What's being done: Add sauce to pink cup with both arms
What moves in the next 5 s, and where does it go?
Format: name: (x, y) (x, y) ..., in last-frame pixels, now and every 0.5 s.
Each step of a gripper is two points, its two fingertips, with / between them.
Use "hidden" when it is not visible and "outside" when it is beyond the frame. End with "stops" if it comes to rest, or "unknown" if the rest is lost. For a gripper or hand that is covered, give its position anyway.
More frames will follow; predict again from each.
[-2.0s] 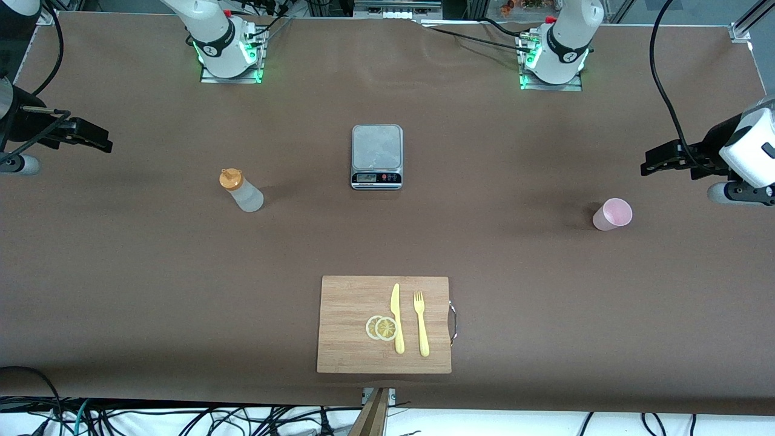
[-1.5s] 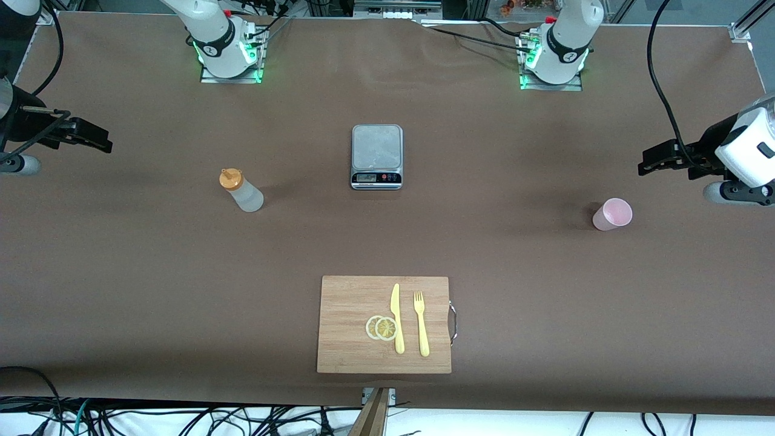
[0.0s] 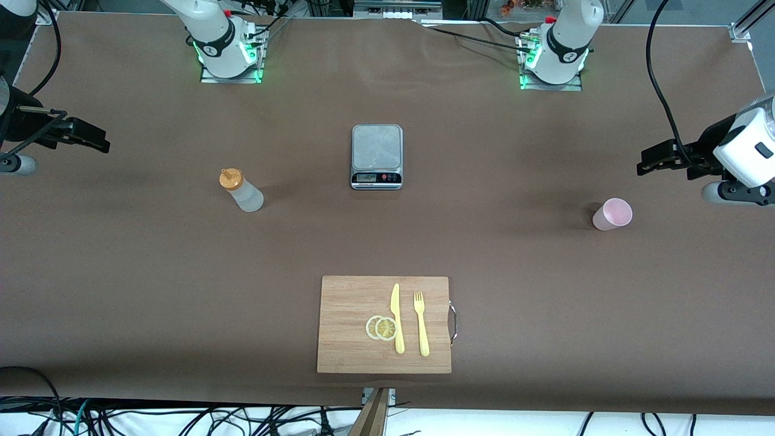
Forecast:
pink cup: (613, 214) (613, 214) (613, 214) (613, 214) (613, 214) (613, 214) (613, 214) (597, 212) (540, 207) (484, 202) hidden
robot's left gripper: (640, 170)/(686, 174) (640, 171)/(686, 174) (645, 186)/(689, 186) (657, 212)/(696, 215) (634, 221)/(668, 224) (621, 212)/(652, 216) (623, 211)/(642, 213) (631, 212)/(632, 212) (604, 221)/(605, 222) (501, 204)/(502, 204) (433, 165)/(434, 165)

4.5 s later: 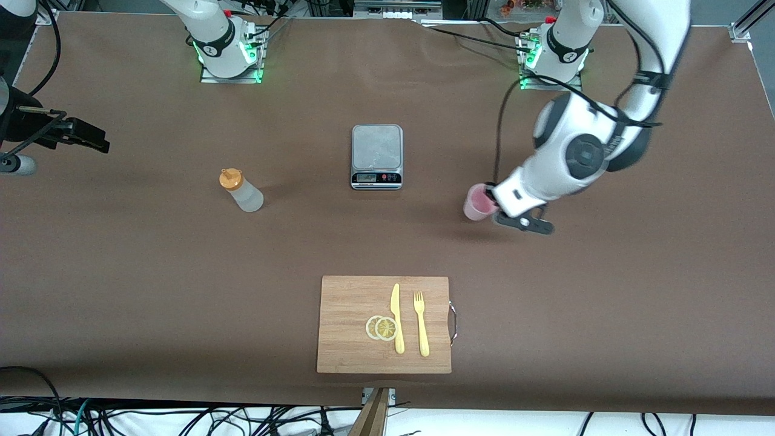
pink cup: (481, 202) hidden hidden hidden hidden (380, 138) stops
robot's left gripper: (496, 202)/(497, 202) (431, 163)/(432, 163) (400, 138)/(401, 139) (392, 136)/(394, 136) (380, 141)/(400, 143) (411, 172)/(449, 170) (549, 194)/(590, 189) (645, 180)/(689, 182) stops
robot's right gripper: (57, 144)/(105, 148) (57, 144)/(105, 148) (57, 144)/(105, 148) (63, 151)/(111, 151) (119, 188)/(148, 165) (163, 206)/(167, 175) (203, 207)/(200, 175) (221, 206)/(219, 174) (238, 202)/(235, 172) (246, 197)/(241, 168) (250, 192)/(247, 175)

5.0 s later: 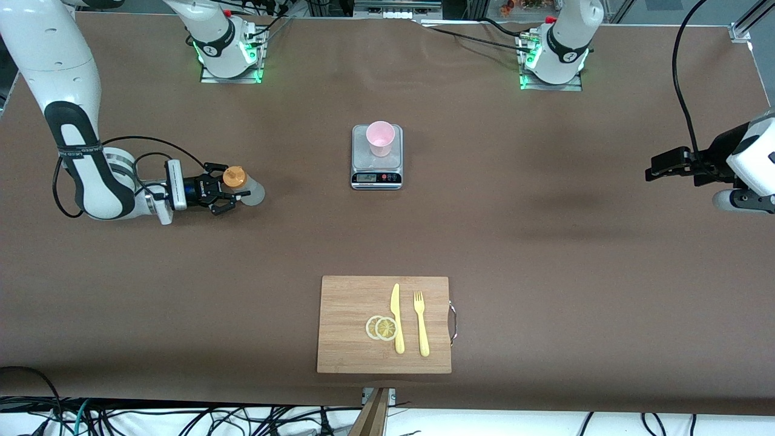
sauce bottle with orange cap: (245, 187) (253, 186) (261, 185) (296, 168) (310, 154) (321, 144) (325, 138) (328, 133) (329, 140) (320, 159) (295, 182)
robot's right gripper: (250, 192)/(247, 176) (252, 195)/(248, 182) (267, 194)/(261, 181) (290, 180)/(285, 167) (317, 164)/(314, 150) (324, 153)/(322, 139) (330, 146)/(329, 133) (328, 141)/(327, 128) (333, 148)/(332, 134) (333, 167)/(331, 153) (301, 193)/(296, 179)

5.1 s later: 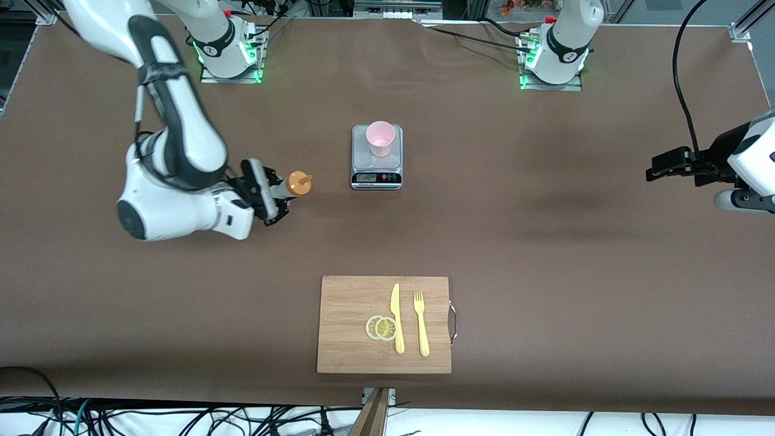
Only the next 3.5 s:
sauce bottle with orange cap: (289, 187) (255, 201) (251, 201) stops
robot's right gripper: (293, 197)/(289, 183) (262, 204)/(258, 191) (257, 203)/(253, 191) (257, 203)/(254, 192) (242, 211)/(233, 188) (203, 218)/(193, 185) (147, 222)/(161, 188) (114, 192)/(153, 179)

